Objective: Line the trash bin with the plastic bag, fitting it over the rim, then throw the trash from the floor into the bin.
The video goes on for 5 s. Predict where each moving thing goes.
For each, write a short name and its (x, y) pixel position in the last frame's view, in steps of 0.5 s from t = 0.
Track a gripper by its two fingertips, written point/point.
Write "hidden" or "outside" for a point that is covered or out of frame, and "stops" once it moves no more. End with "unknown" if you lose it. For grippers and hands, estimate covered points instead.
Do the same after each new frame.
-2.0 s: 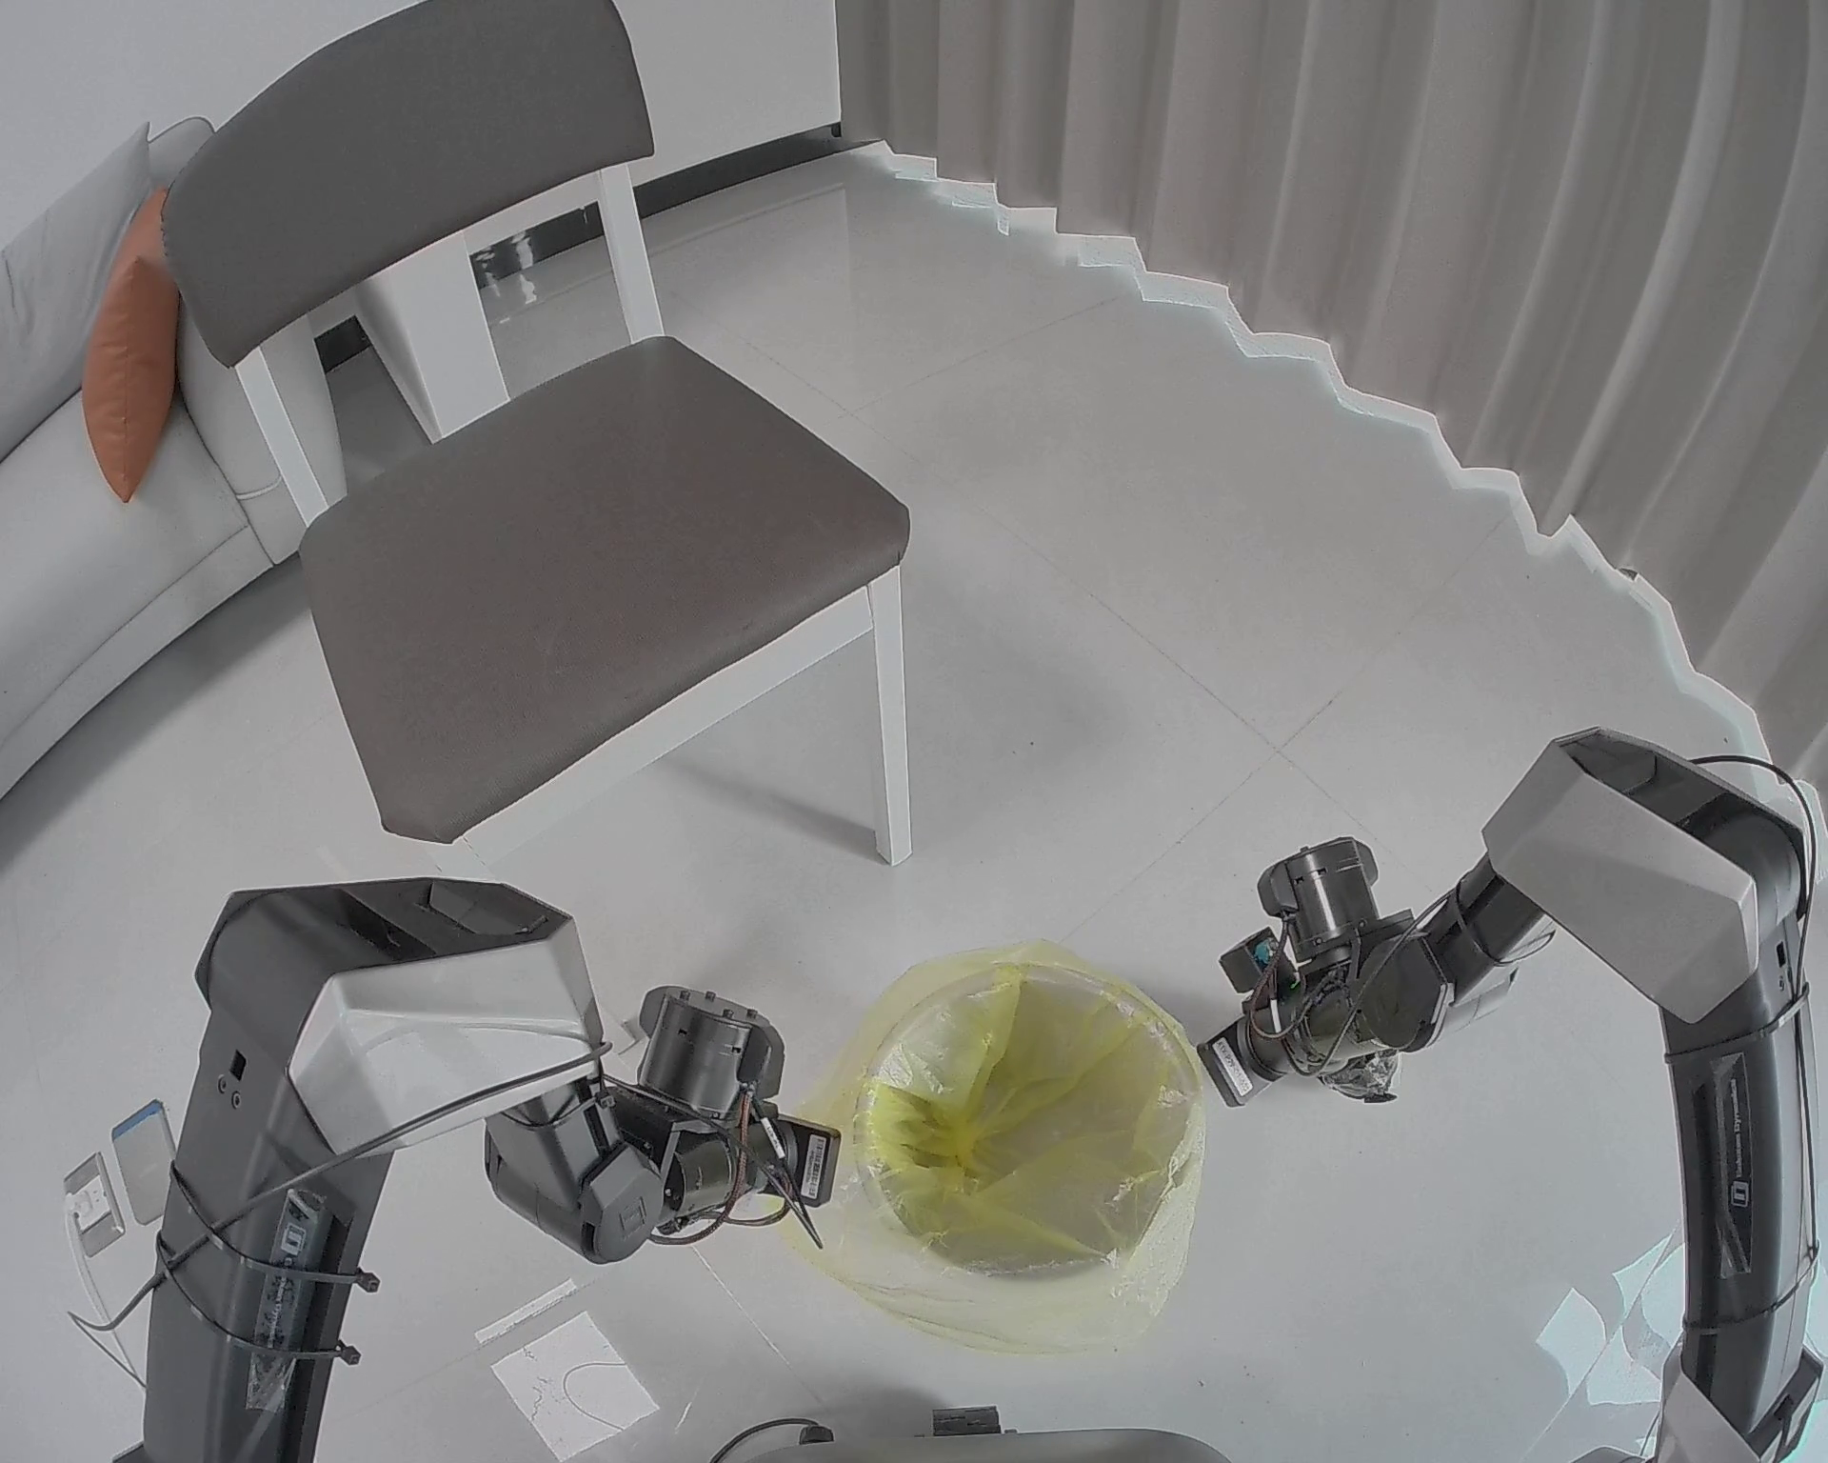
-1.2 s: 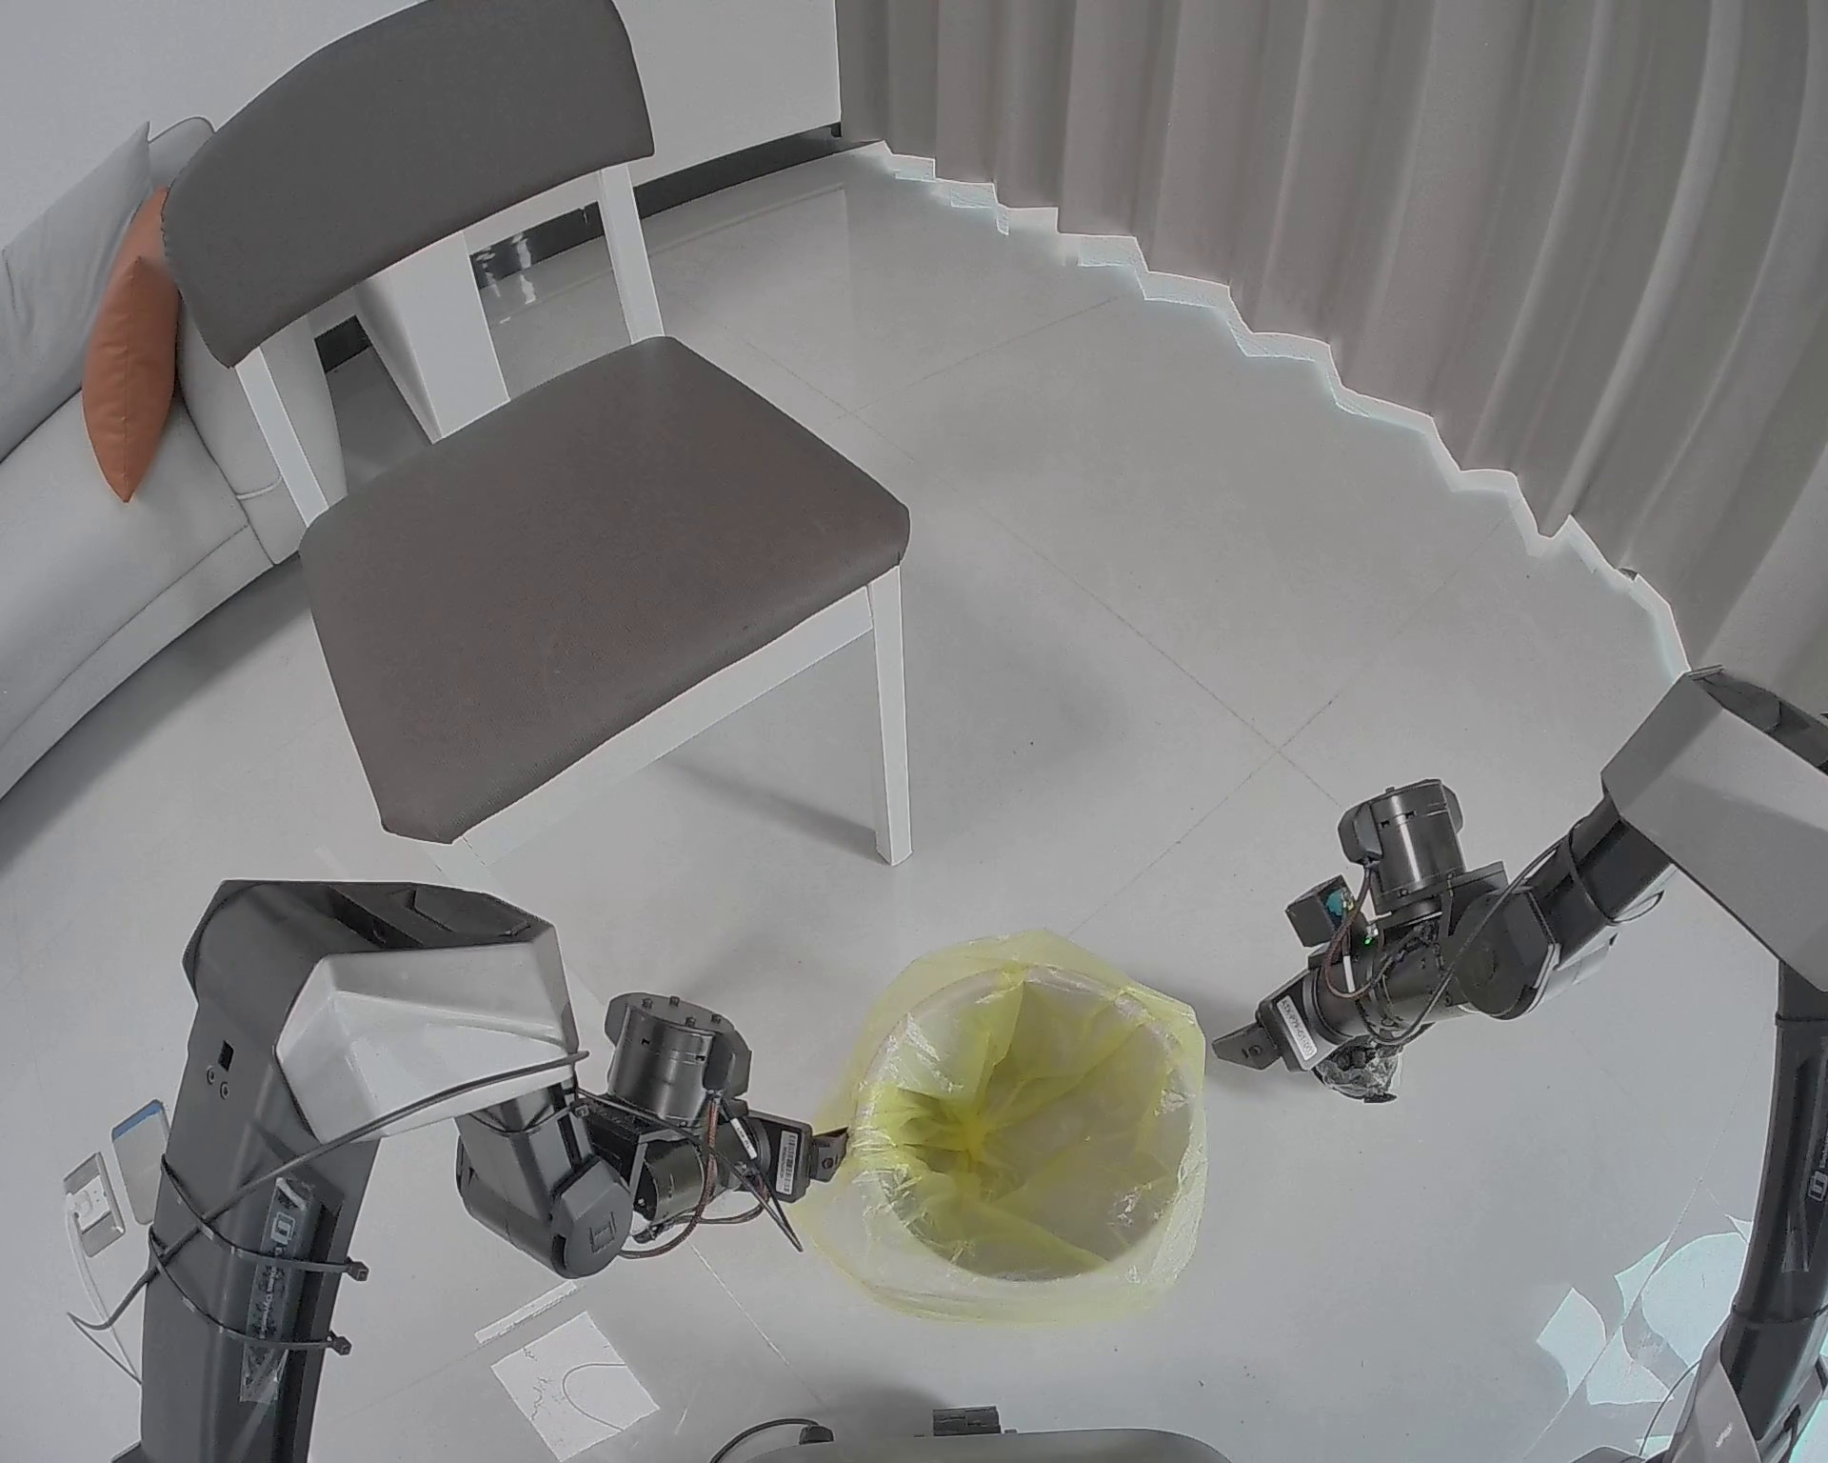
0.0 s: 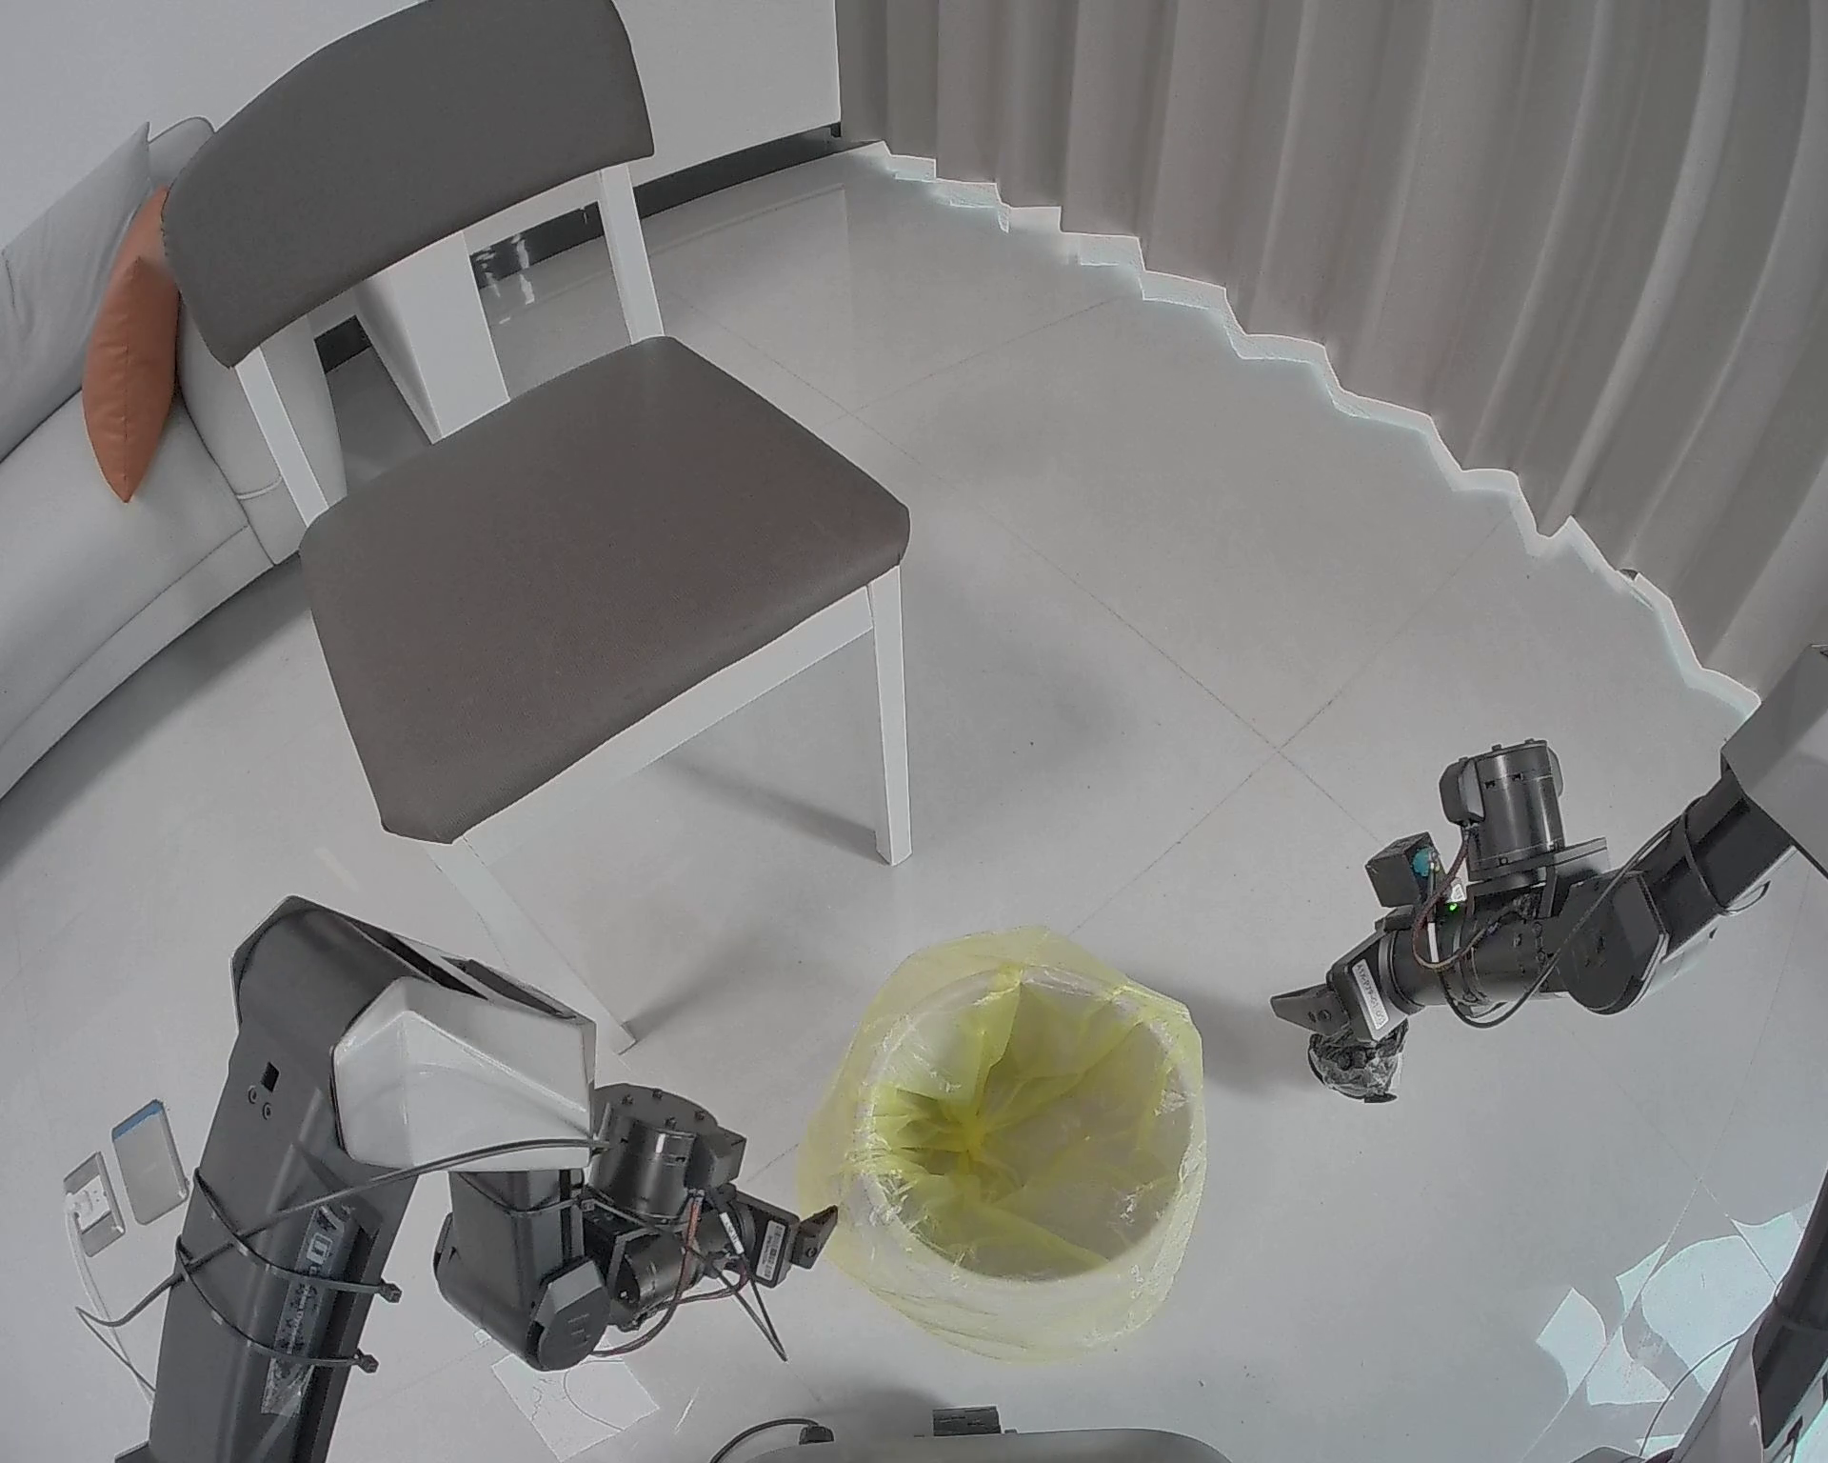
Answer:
yellow plastic bag: (1011, 1140) (1045, 1126) (1030, 1127) (1016, 1129) (1014, 1129) (1010, 1140) (1006, 1154) stops
white round trash bin: (1028, 1126) (1057, 1106) (1044, 1111) (1034, 1114) (1034, 1114) (1029, 1129) (1022, 1148) (1018, 1163) stops
robot's left gripper: (713, 1168)/(831, 1220) (771, 1101)/(889, 1149) (684, 1102)/(804, 1144) (644, 1082)/(769, 1121) (601, 1086)/(728, 1123) (594, 1093)/(723, 1131) (595, 1088)/(724, 1126) (605, 1086)/(734, 1123) (615, 1080)/(746, 1118) (606, 1061)/(739, 1098) (610, 1058)/(744, 1096)
robot's right gripper: (1279, 998)/(1379, 928) (1288, 1003)/(1386, 933) (1279, 993)/(1375, 925) (1208, 923)/(1301, 862) (1107, 937)/(1196, 872) (1112, 970)/(1197, 908) (1113, 1018)/(1196, 956) (1203, 1030)/(1283, 960) (1222, 1096)/(1300, 1014) (1185, 1073)/(1262, 997) (1204, 994)/(1283, 924)

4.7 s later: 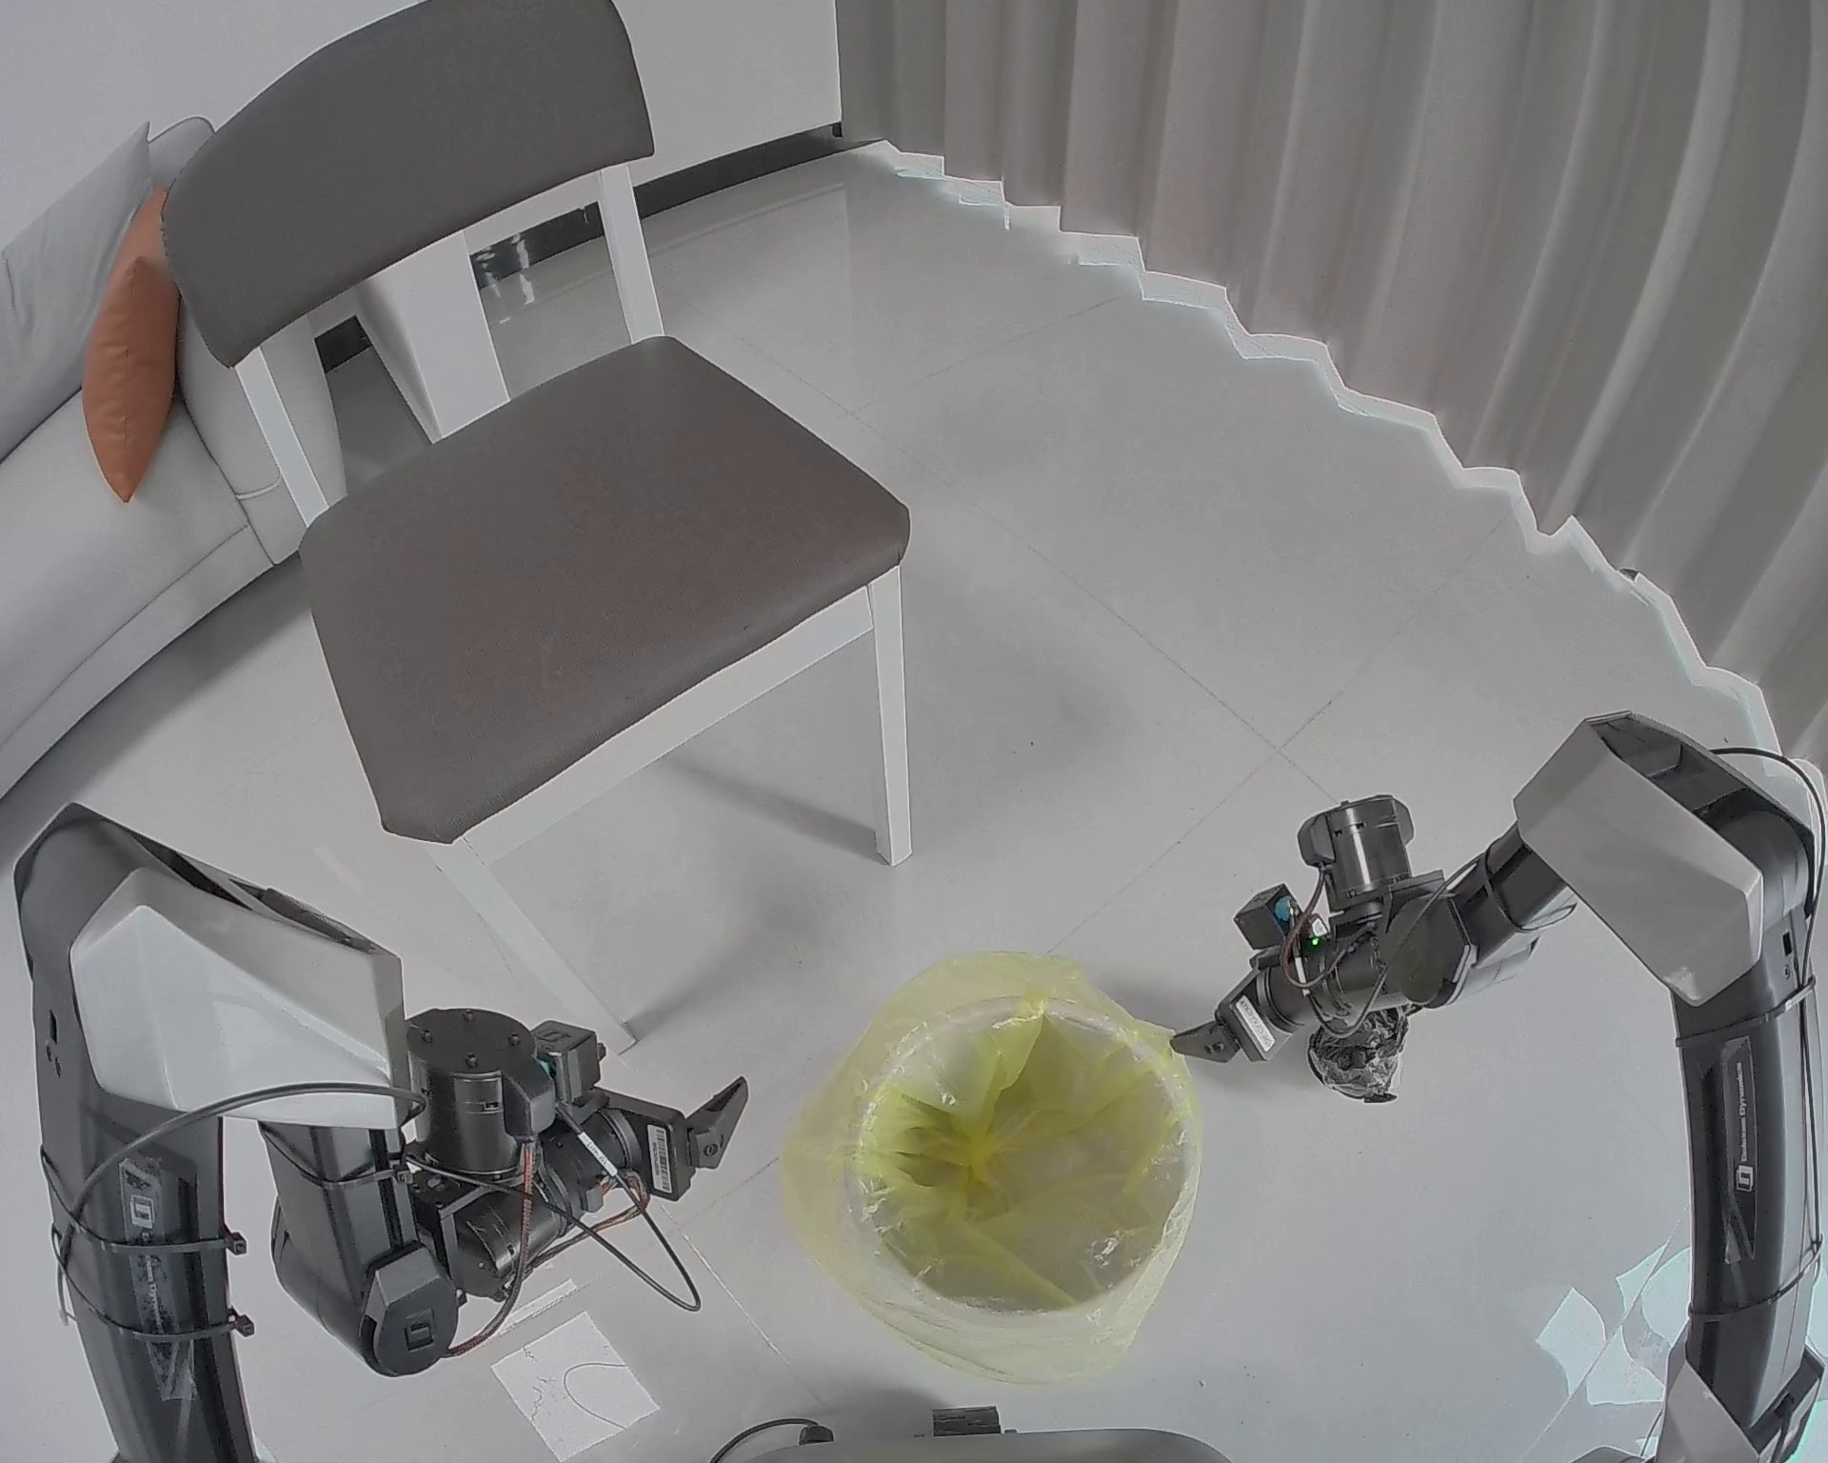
robot's left gripper: (608, 1058)/(742, 1095) (626, 1062)/(760, 1100) (617, 1037)/(756, 1071) (618, 1036)/(759, 1070) (632, 1024)/(774, 1058) (629, 1021)/(771, 1053) (633, 1022)/(777, 1055) (623, 1010)/(770, 1041) stops
robot's right gripper: (1177, 1038)/(1254, 965) (1306, 969)/(1386, 906) (1415, 955)/(1497, 902) (1386, 1013)/(1464, 966) (1365, 1050)/(1439, 1006) (1407, 1042)/(1410, 1039) (1437, 1031)/(1454, 1021) (1406, 1015)/(1476, 968) (1365, 1008)/(1432, 963) (1353, 1001)/(1414, 960) (1386, 1000)/(1390, 998)

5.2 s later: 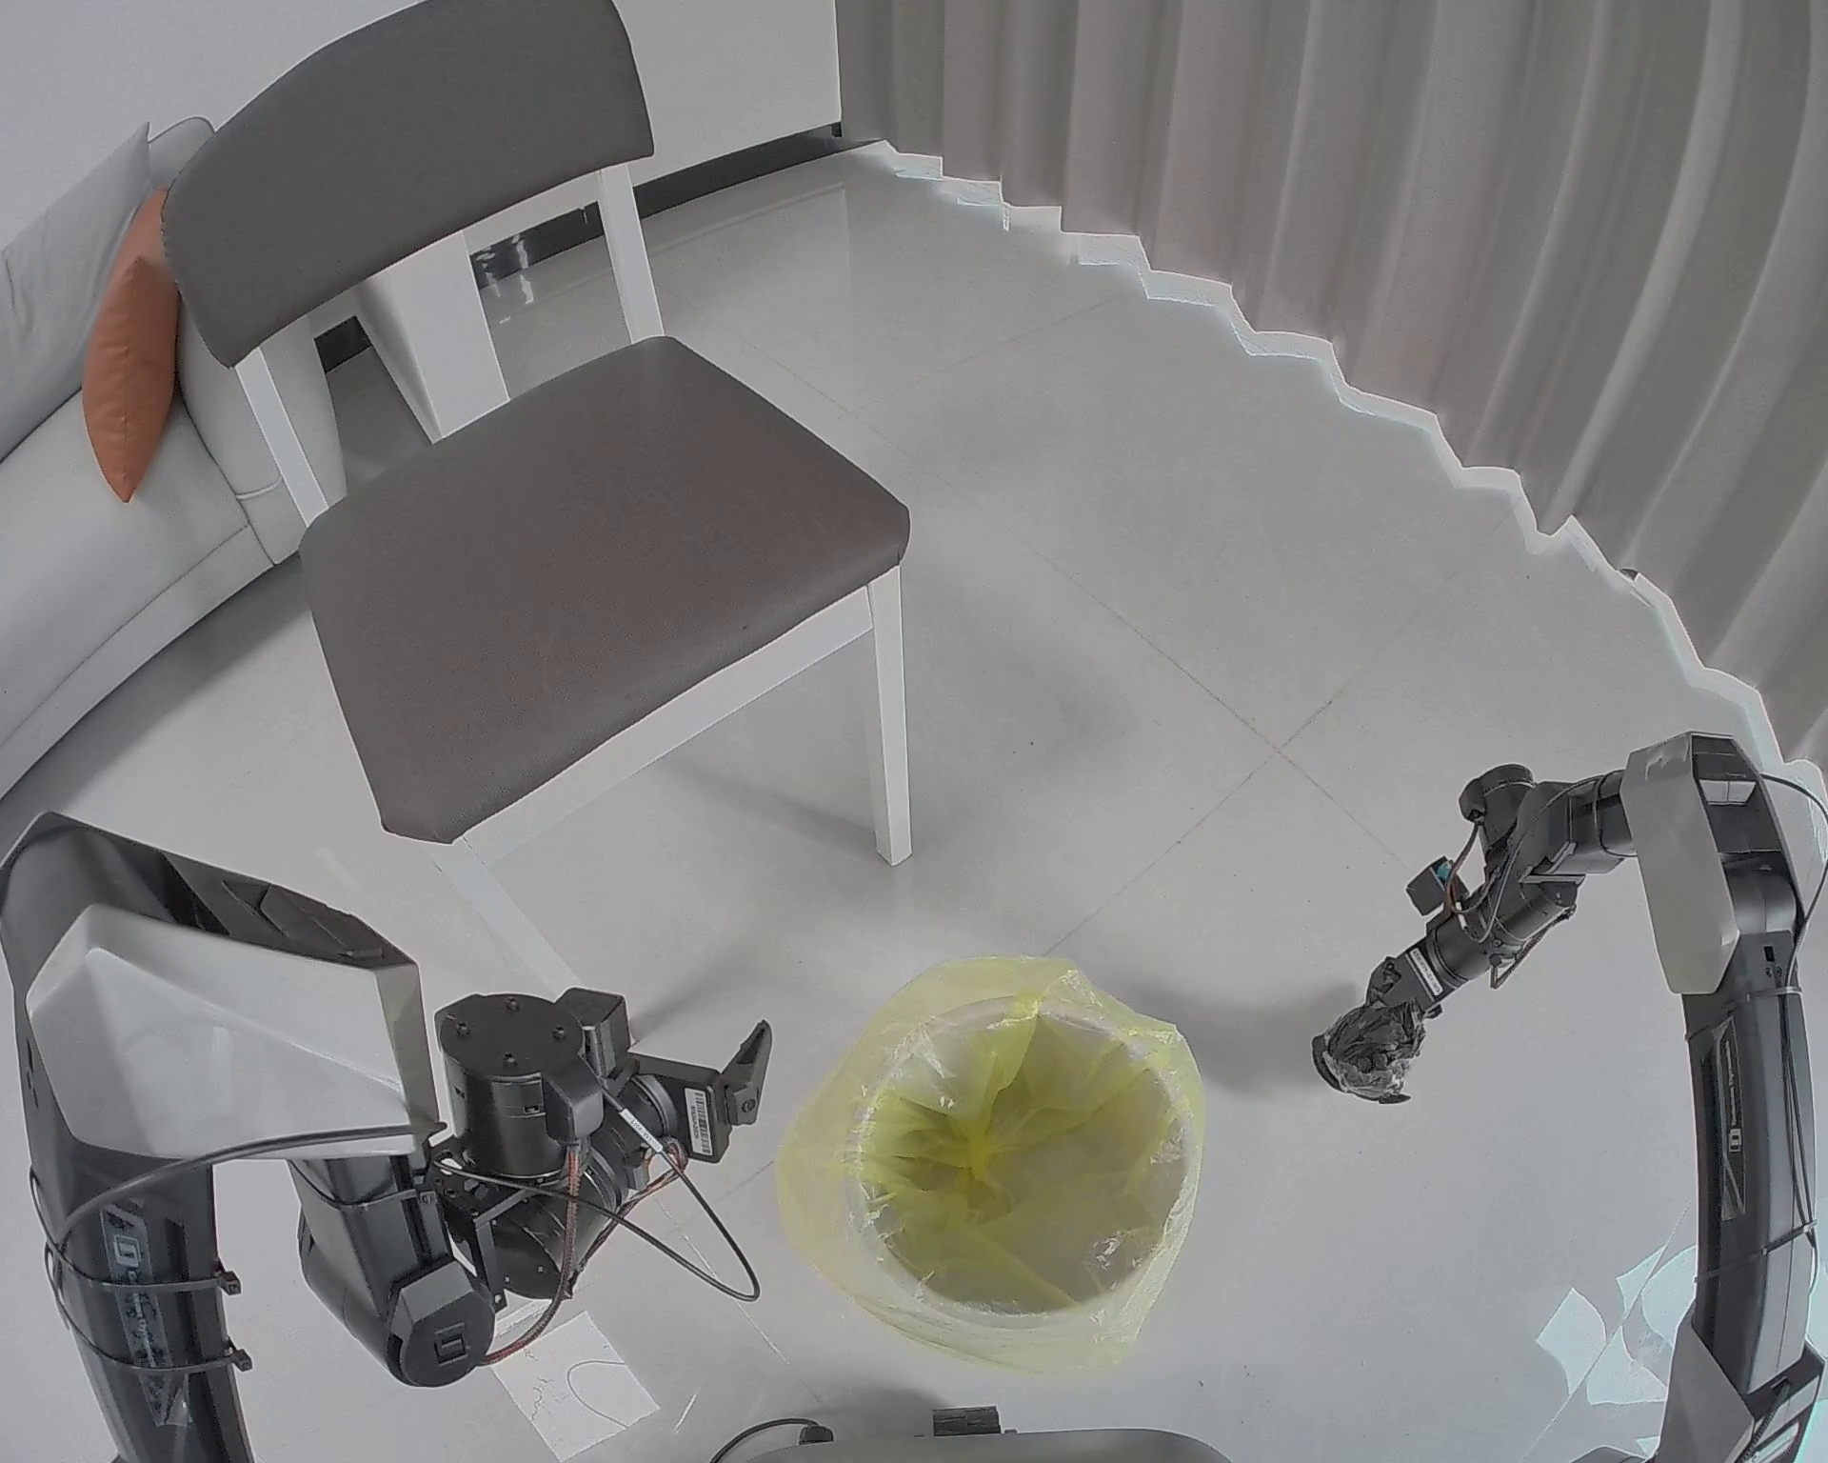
crumpled black plastic trash: (1368, 1040) (1380, 976) (1391, 911) (1234, 987) (1077, 1063) (1061, 1173) (1041, 1214) (1022, 1210) (1021, 1188) (1025, 1174) (1037, 1197)
robot's right gripper: (1396, 999)/(1399, 997) (1437, 968)/(1440, 966) (1418, 852)/(1420, 849) (1235, 823)/(1237, 816) (1083, 991)/(1084, 982) (1049, 1123)/(1050, 1115) (1015, 1178)/(1016, 1172) (1016, 1202)/(1020, 1186) (1007, 1240)/(1032, 1135) (1001, 1216)/(1026, 1089) (990, 1198)/(1019, 1068)

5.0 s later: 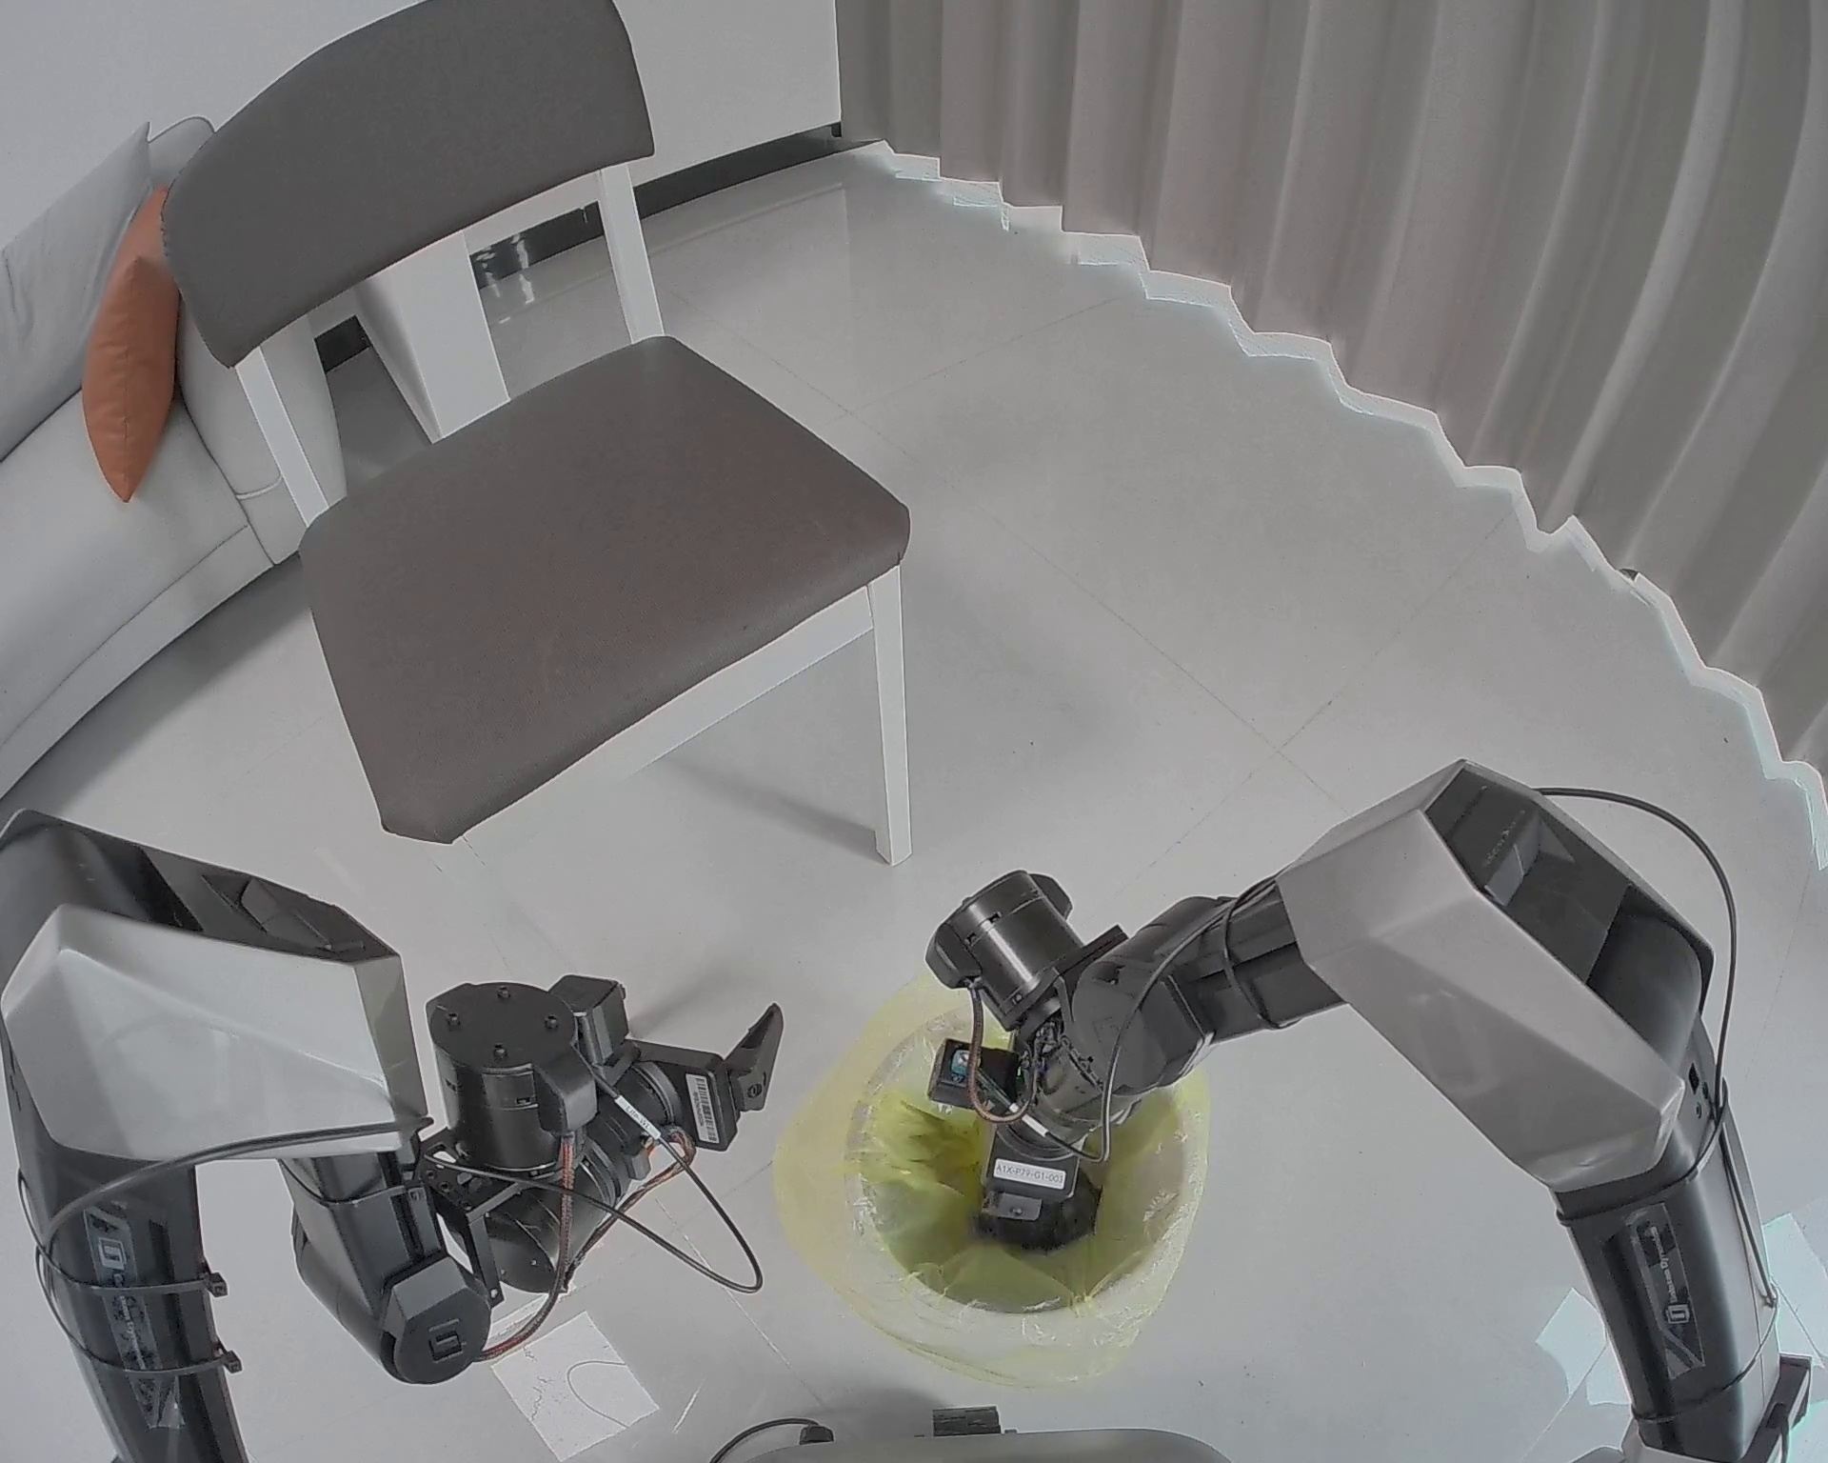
robot's left gripper: (628, 998)/(776, 1022) (623, 998)/(771, 1022) (645, 1003)/(793, 1040) (563, 952)/(718, 1005) (259, 922)/(393, 972) outside/(29, 1107) outside/(33, 1261) (16, 1224)/(119, 1279) (87, 1231)/(213, 1287) stops
robot's right gripper: (990, 1198)/(1019, 1068) (988, 1216)/(1025, 1087) (1032, 1029)/(1141, 908) (1339, 722)/(1476, 655) (1699, 663)/(1797, 640) outside (1754, 1211)/(1826, 1140) (1733, 1225)/(1819, 1144) (1712, 1251)/(1804, 1154) (1747, 1201)/outside (1728, 1221)/(1822, 1159)

